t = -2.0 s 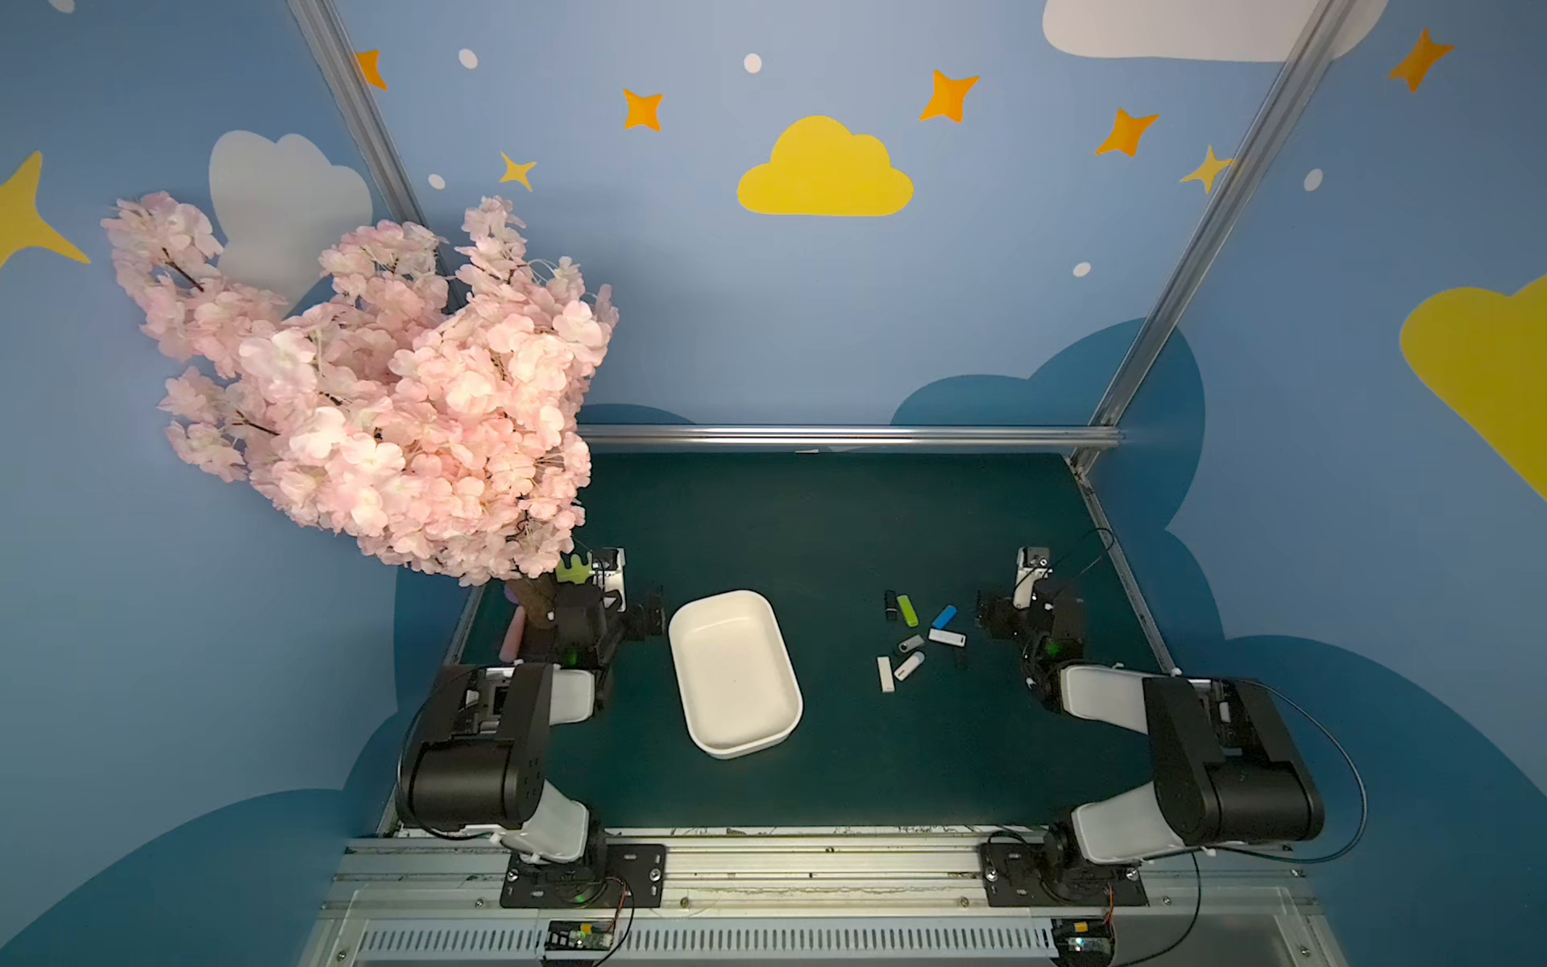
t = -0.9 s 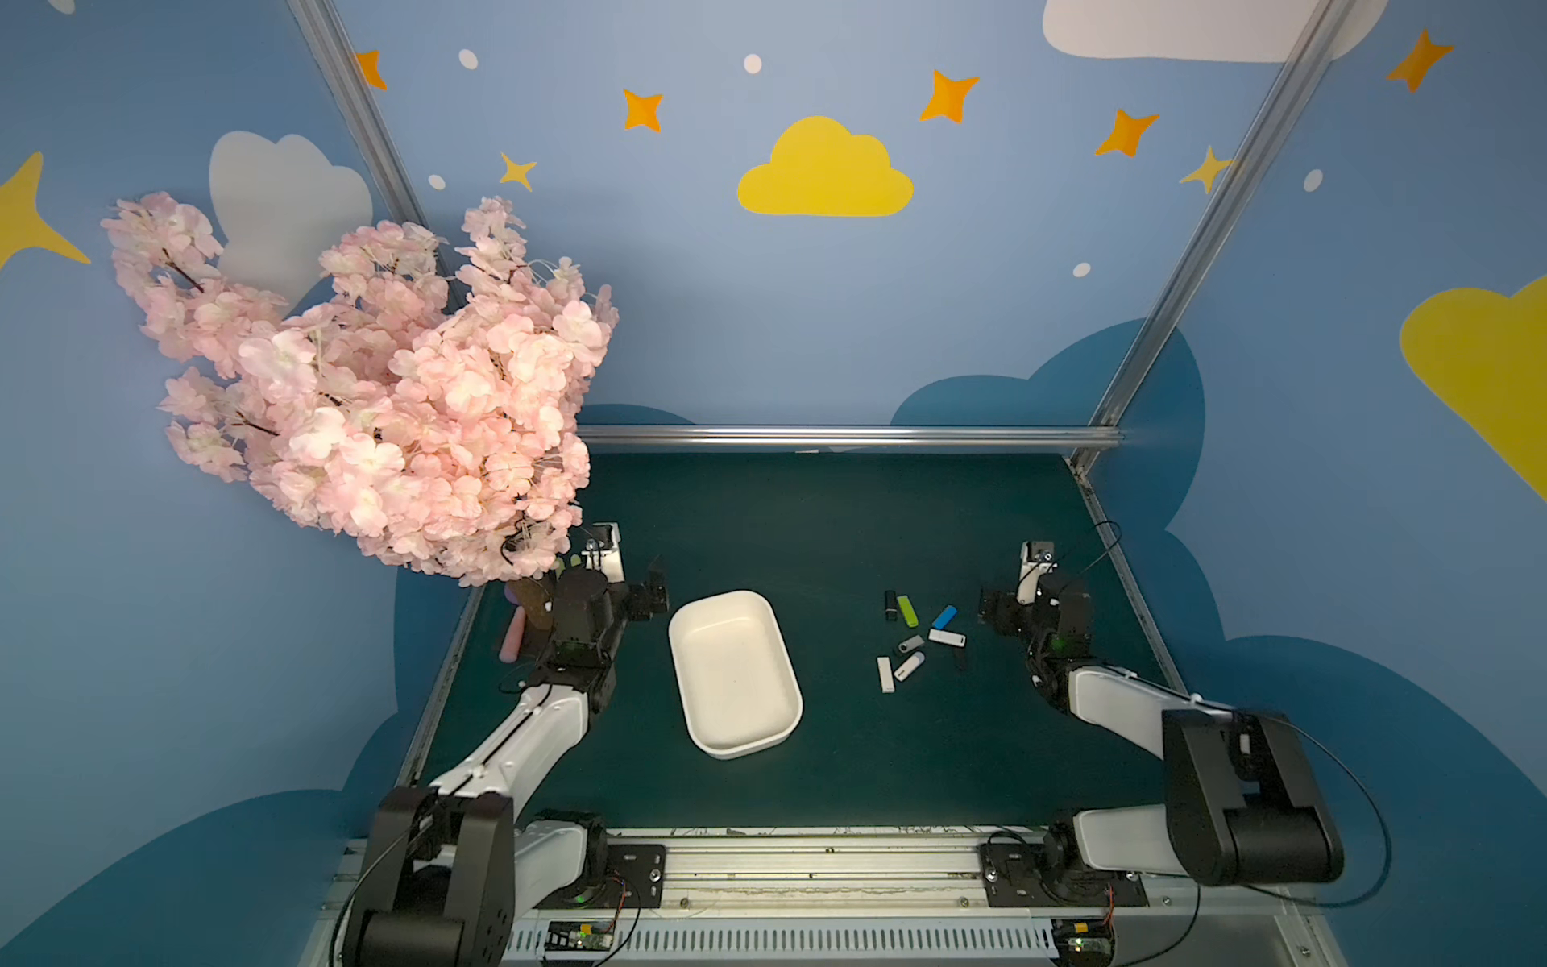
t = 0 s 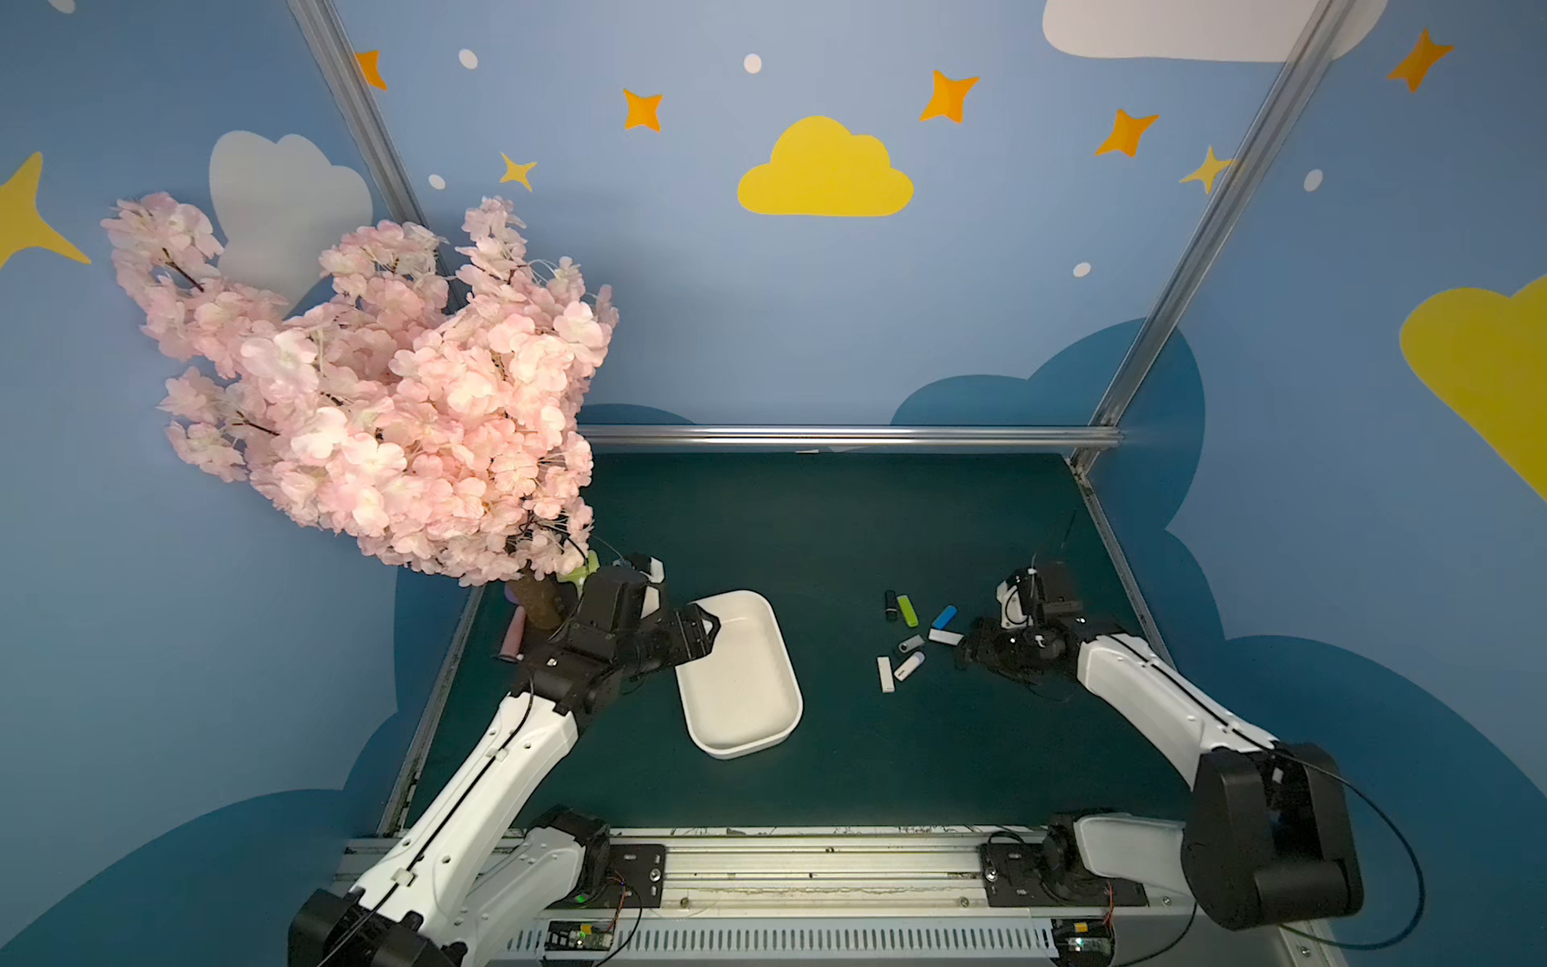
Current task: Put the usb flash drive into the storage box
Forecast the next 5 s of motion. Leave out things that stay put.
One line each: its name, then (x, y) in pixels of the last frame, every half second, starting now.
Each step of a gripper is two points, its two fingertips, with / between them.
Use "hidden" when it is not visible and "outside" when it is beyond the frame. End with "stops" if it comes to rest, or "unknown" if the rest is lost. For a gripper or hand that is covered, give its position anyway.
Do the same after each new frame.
black usb flash drive: (962, 658) (962, 658) (962, 658) (962, 658) hidden hidden (730, 670) (720, 679) (720, 679) hidden hidden
left gripper: (713, 616)/(711, 648) (730, 645)/(728, 677) (730, 645)/(728, 677) (732, 645)/(730, 677) (729, 640)/(727, 673) (714, 641)/(712, 674) (701, 641)/(701, 674) (703, 643)/(703, 674) (798, 641)/(788, 674) (875, 677)/(904, 689) (874, 680)/(906, 690)
right gripper: (969, 631)/(967, 658) (950, 650)/(974, 658) (950, 655)/(972, 658) (955, 658)/(969, 658) (910, 651)/(923, 656) (801, 657)/(813, 665) (723, 667)/(735, 670) (715, 667)/(737, 679) (950, 587)/(952, 614) (1020, 629)/(1013, 650) (1015, 627)/(1009, 649)

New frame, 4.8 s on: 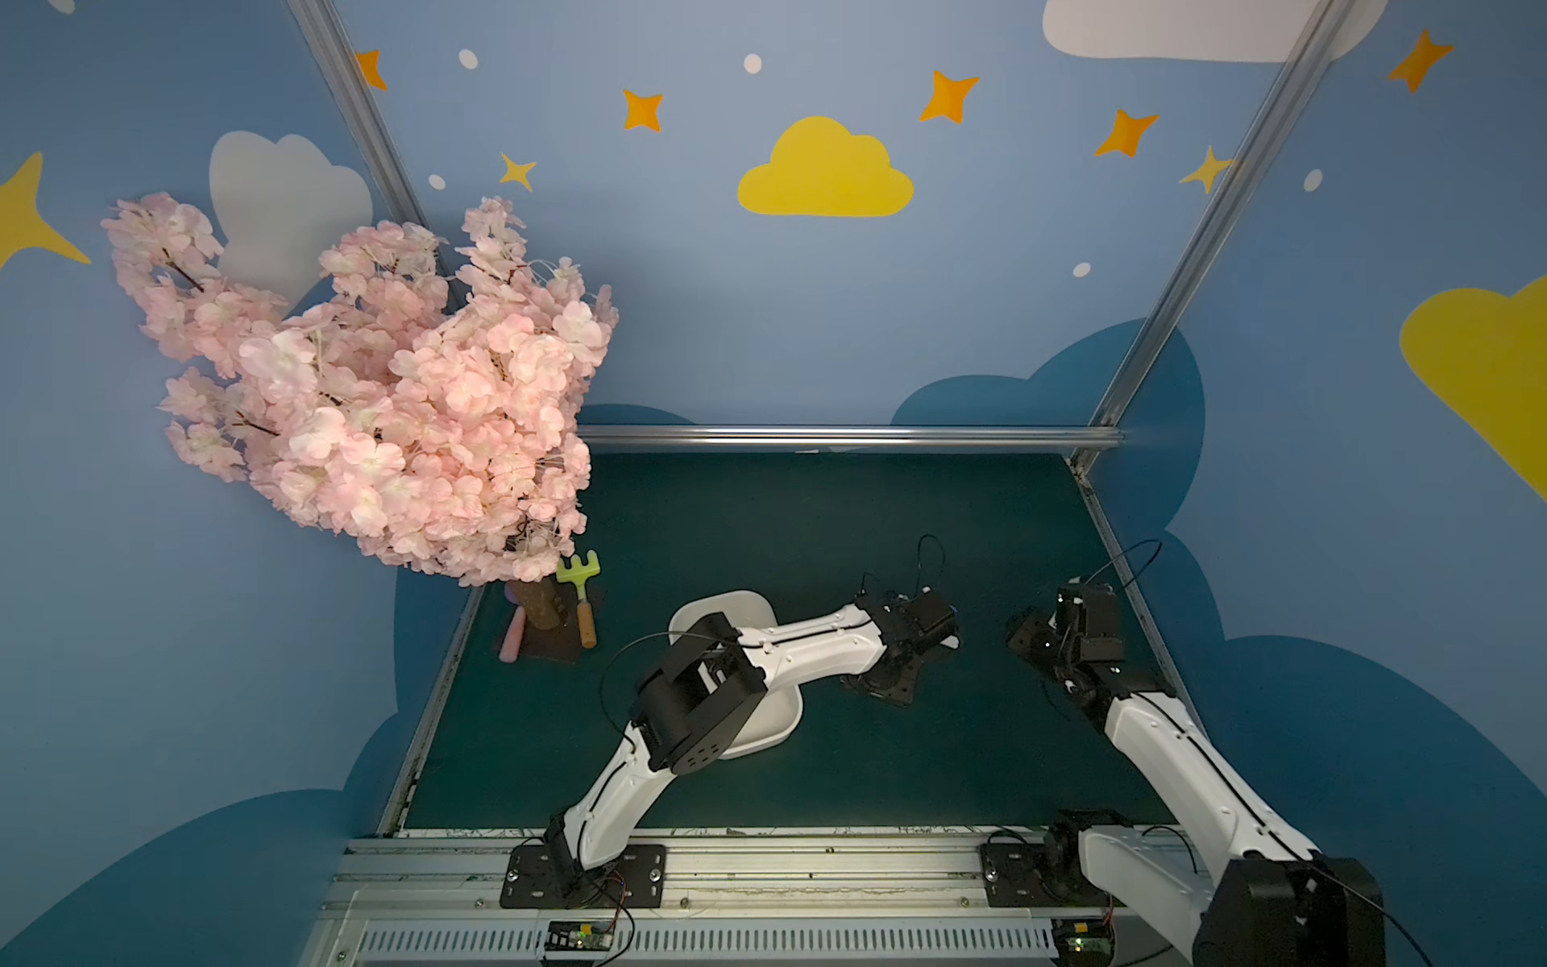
white usb flash drive: hidden hidden hidden (877, 671) (877, 670) hidden hidden (747, 653) hidden hidden hidden
left gripper: (875, 682)/(906, 691) (873, 677)/(904, 687) (871, 673)/(896, 681) (871, 669)/(889, 676) (870, 662)/(884, 669) (810, 645)/(824, 652) (743, 654)/(758, 657) (735, 653)/(760, 656) (742, 649)/(744, 670) stops
right gripper: (1018, 626)/(1010, 648) (1010, 629)/(1006, 650) (1008, 627)/(1003, 649) (1005, 626)/(1000, 648) (1003, 625)/(998, 647) (998, 621)/(995, 644) (979, 615)/(979, 641) (957, 614)/(961, 641) (944, 616)/(957, 634) (933, 618)/(955, 629) (931, 625)/(955, 634)

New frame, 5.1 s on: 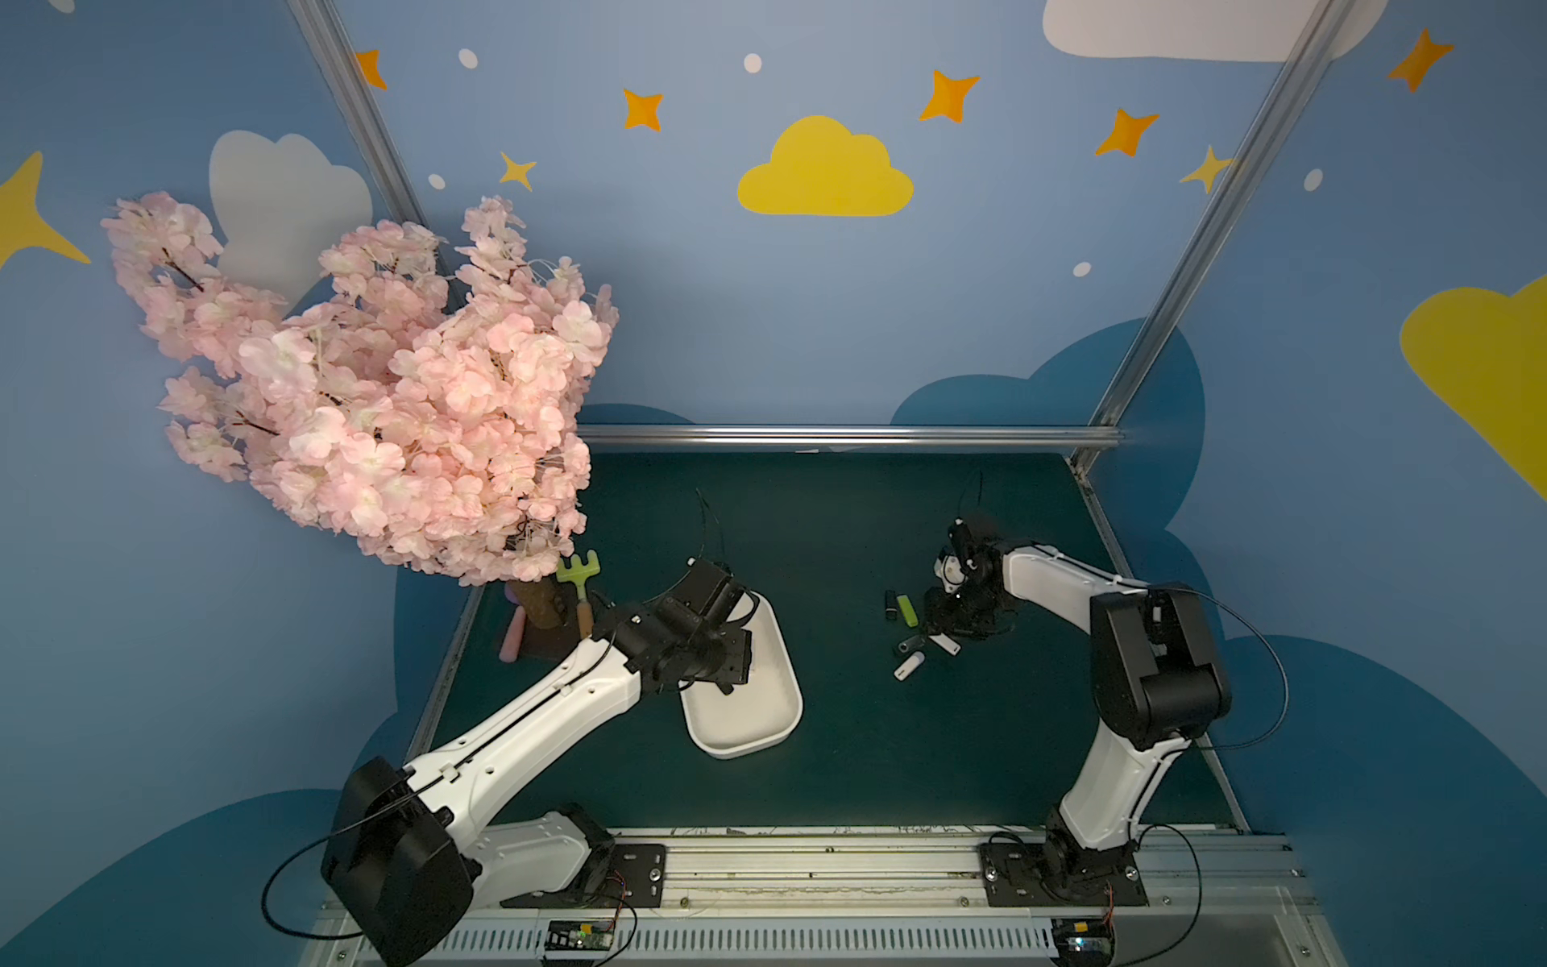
white usb flash drive: (945, 641) (932, 645) (931, 645) (933, 645) (933, 645) (933, 645) hidden hidden hidden (713, 643) hidden
left gripper: (747, 648)/(740, 677) (749, 650)/(742, 679) (749, 650)/(742, 679) (749, 653)/(742, 682) (749, 655)/(742, 684) (749, 660)/(740, 689) (720, 665)/(715, 699) (694, 669)/(689, 703) (692, 667)/(687, 701) (701, 666)/(695, 700) (807, 650)/(793, 682)
right gripper: (931, 626)/(955, 636) (924, 637)/(944, 640) (923, 638)/(943, 641) (926, 645)/(943, 645) (926, 641)/(940, 641) (923, 641)/(938, 641) (906, 631)/(921, 633) (747, 657)/(761, 662) (710, 648)/(726, 651) (717, 642)/(741, 655) (892, 587)/(904, 609)

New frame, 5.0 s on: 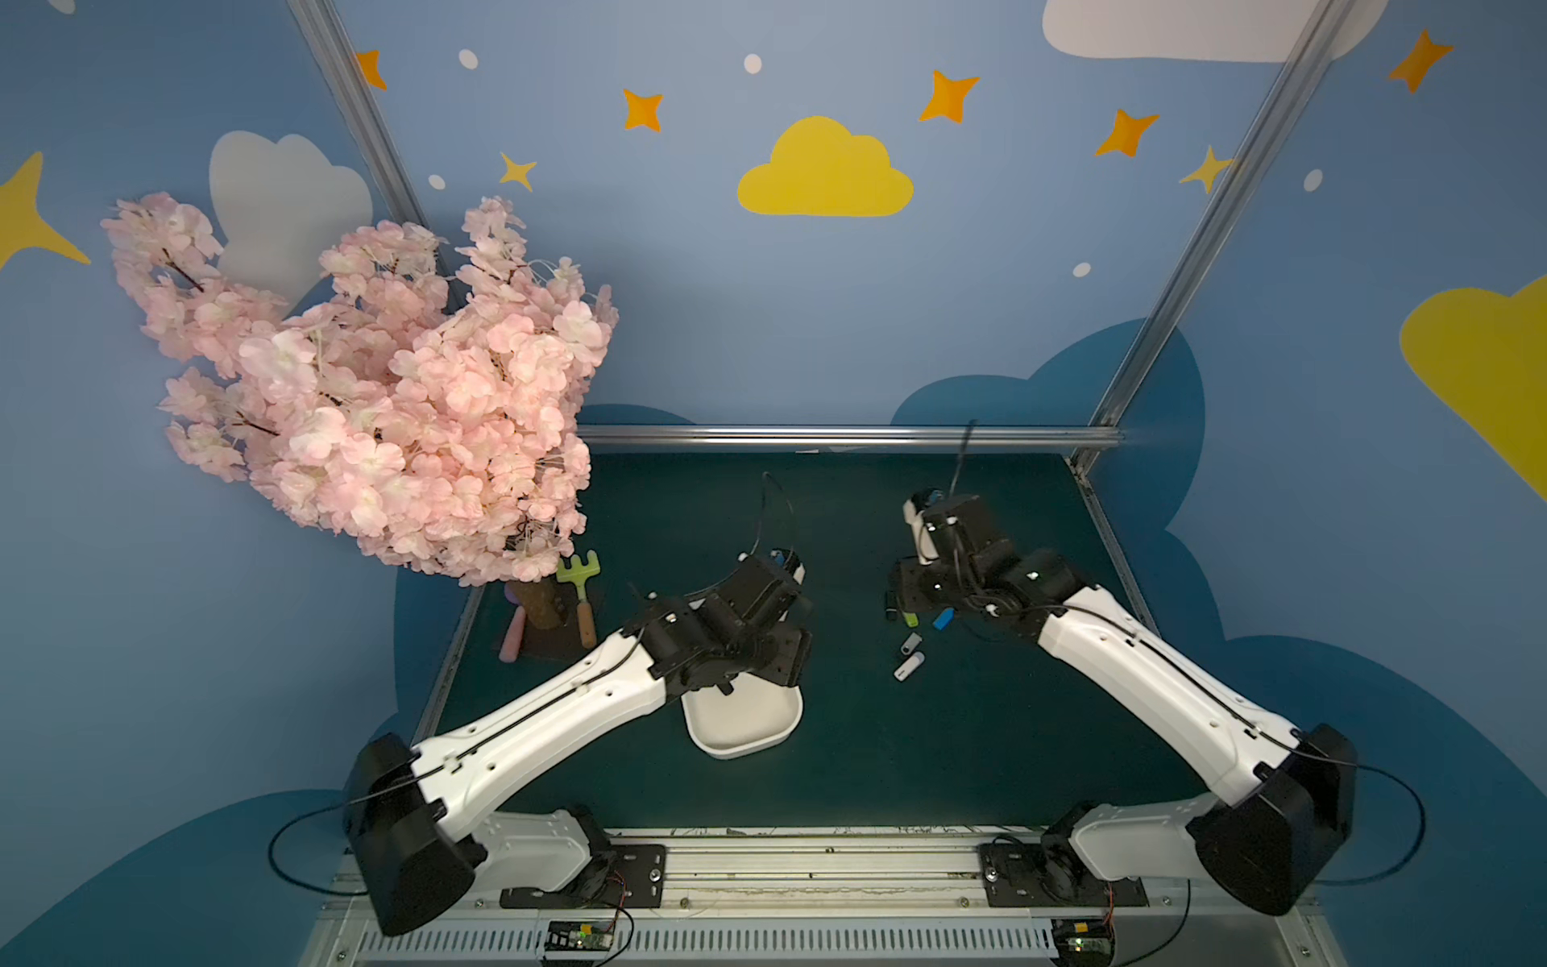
white and lilac usb flash drive: (909, 665) (909, 665) (909, 665) hidden hidden hidden hidden (737, 648) stops
left gripper: (807, 650)/(793, 682) (865, 656)/(880, 671) (894, 659)/(919, 669) (899, 664)/(921, 674) (903, 667)/(919, 677) (883, 669)/(898, 677) (763, 647)/(777, 654) (735, 645)/(749, 648) (726, 643)/(755, 646) (750, 624)/(748, 650) (731, 655)/(726, 688)
right gripper: (892, 587)/(904, 609) (975, 609)/(975, 631) (1003, 616)/(998, 638) (1001, 616)/(996, 638) (999, 616)/(994, 638) (996, 616)/(991, 640) (994, 619)/(989, 643) (990, 619)/(985, 643) (984, 617)/(980, 641) (952, 608)/(954, 630) (939, 605)/(956, 622)

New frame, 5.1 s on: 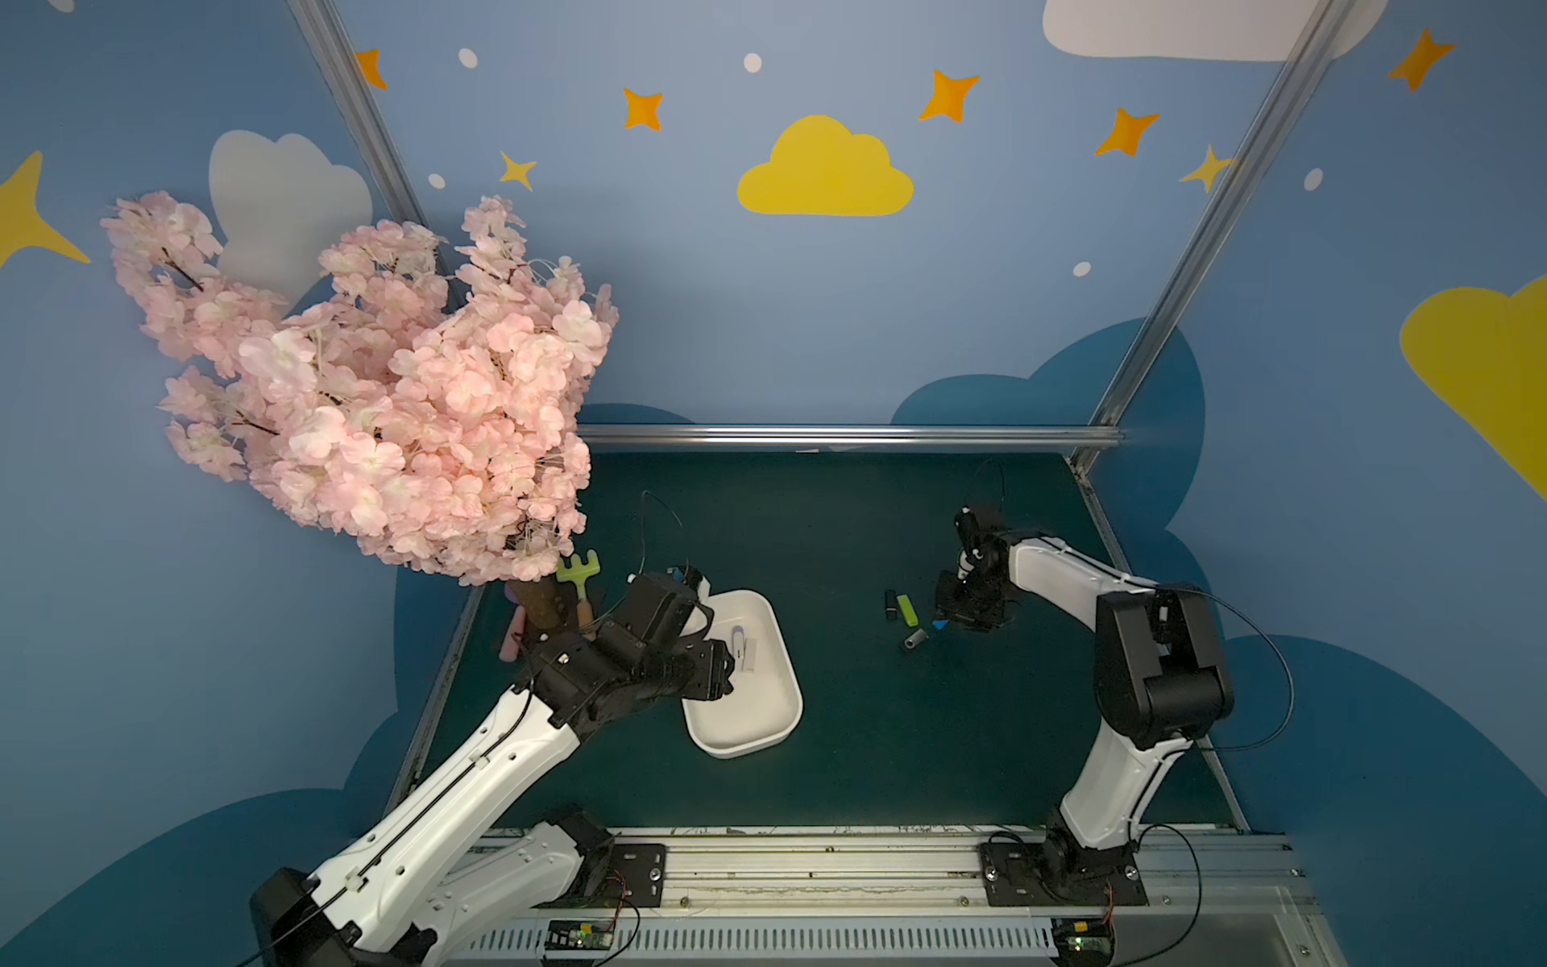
blue usb flash drive: (945, 619) (945, 619) (945, 619) (935, 621) (843, 607) (769, 650) (756, 670) (761, 670) (761, 670) (761, 670) hidden
left gripper: (728, 660)/(723, 694) (720, 666)/(712, 702) (718, 670)/(711, 706) (715, 670)/(708, 706) (713, 667)/(706, 703) (713, 665)/(706, 701) (713, 665)/(706, 701) (736, 664)/(727, 699) (843, 659)/(837, 685) (891, 652)/(917, 659) (902, 641)/(928, 648)
right gripper: (938, 604)/(957, 621) (933, 603)/(957, 616) (933, 604)/(957, 614) (928, 612)/(943, 614) (841, 595)/(853, 602) (763, 639)/(778, 644) (752, 654)/(768, 659) (813, 633)/(830, 648) (986, 608)/(986, 633) (1011, 626)/(1004, 647) (1002, 626)/(995, 645)

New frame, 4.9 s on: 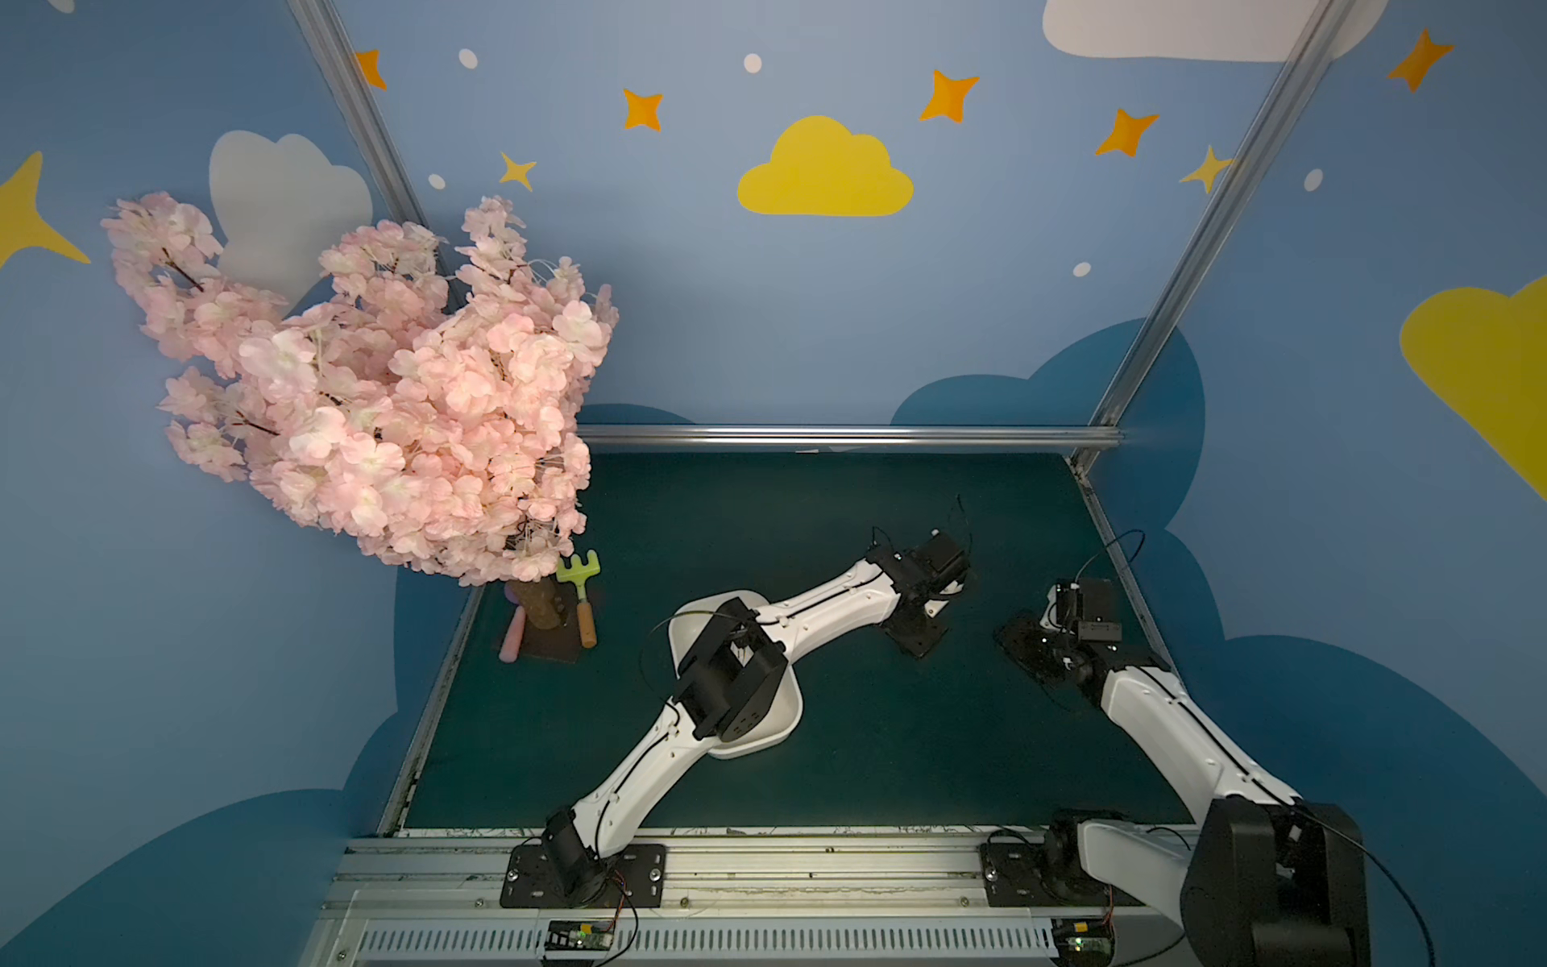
left gripper: (902, 641)/(928, 648) (902, 641)/(926, 650) (905, 641)/(924, 650) (908, 652)/(923, 662) (833, 655)/(848, 663) (727, 648)/(742, 652) (706, 648)/(720, 650) (700, 650)/(726, 658) (711, 668)/(712, 696) (709, 681)/(699, 717) (706, 677)/(696, 713)
right gripper: (1003, 626)/(996, 645) (997, 626)/(992, 645) (992, 626)/(987, 645) (993, 626)/(988, 645) (992, 626)/(987, 645) (991, 626)/(986, 645) (991, 626)/(986, 645) (984, 624)/(981, 643) (935, 607)/(940, 628) (905, 597)/(921, 615) (890, 608)/(919, 619)

